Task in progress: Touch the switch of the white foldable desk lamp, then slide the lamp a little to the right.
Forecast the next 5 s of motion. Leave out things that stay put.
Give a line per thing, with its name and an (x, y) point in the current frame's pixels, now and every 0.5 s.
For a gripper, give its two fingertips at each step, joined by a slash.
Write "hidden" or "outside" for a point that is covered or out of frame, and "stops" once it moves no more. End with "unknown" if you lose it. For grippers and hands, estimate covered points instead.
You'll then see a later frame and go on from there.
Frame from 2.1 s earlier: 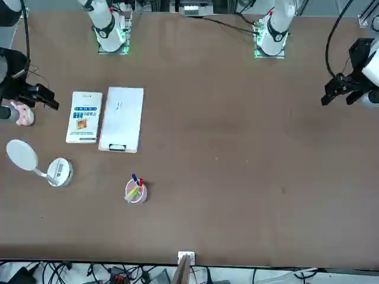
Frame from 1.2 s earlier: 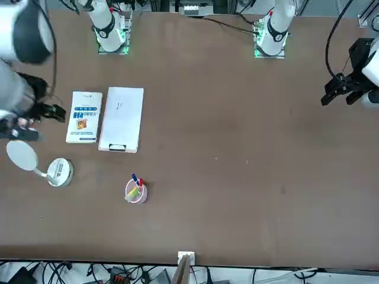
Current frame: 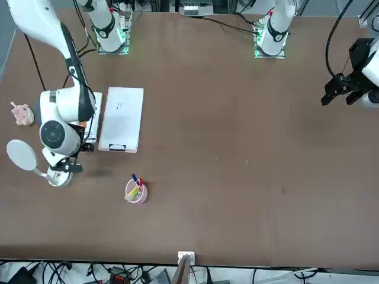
left gripper: (92, 150)/(72, 150) (92, 156)/(73, 156) (87, 161)/(74, 161) (86, 163)/(76, 163) (86, 165)/(77, 165) (87, 167)/(78, 167) (87, 167)/(79, 167) (87, 167)/(79, 167) (87, 167)/(79, 167) (87, 169)/(78, 169) (88, 165)/(76, 163)

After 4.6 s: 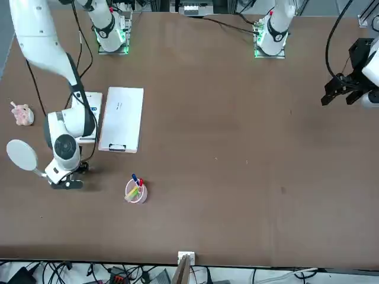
left gripper: (86, 170)/(78, 169) (89, 163)/(75, 162) (73, 164)/(59, 160) (63, 158)/(49, 162) (59, 157)/(48, 173) (56, 165)/(48, 184) (55, 170)/(48, 190) (54, 176)/(47, 196) (49, 176)/(43, 195) stops

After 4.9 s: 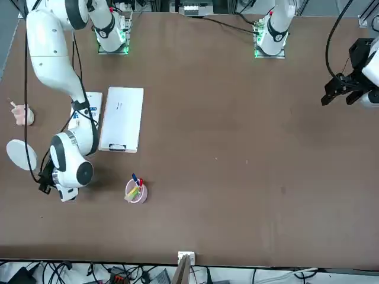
white foldable desk lamp: (40, 164) (40, 164) (40, 163) (40, 163) (35, 157) (31, 148) (29, 142) (28, 137) (31, 137) (33, 136) (36, 143)
left gripper: (47, 177)/(43, 193) (48, 180)/(46, 193) (49, 181)/(47, 193) (49, 182)/(47, 192) (41, 177)/(38, 187) (31, 168)/(26, 178) (28, 161)/(23, 170) (25, 156)/(20, 164) stops

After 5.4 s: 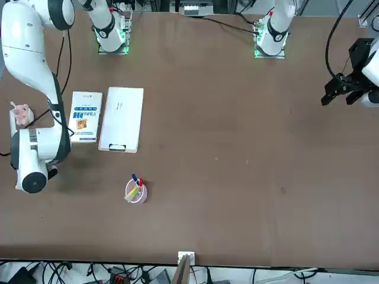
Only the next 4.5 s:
left gripper: (30, 155)/(17, 168) (35, 160)/(21, 175) (47, 167)/(35, 182) (59, 154)/(45, 168) (79, 115)/(62, 125) (76, 85)/(55, 87) (73, 62)/(47, 67) (73, 60)/(46, 62) (71, 69)/(45, 68) (69, 77)/(43, 74)

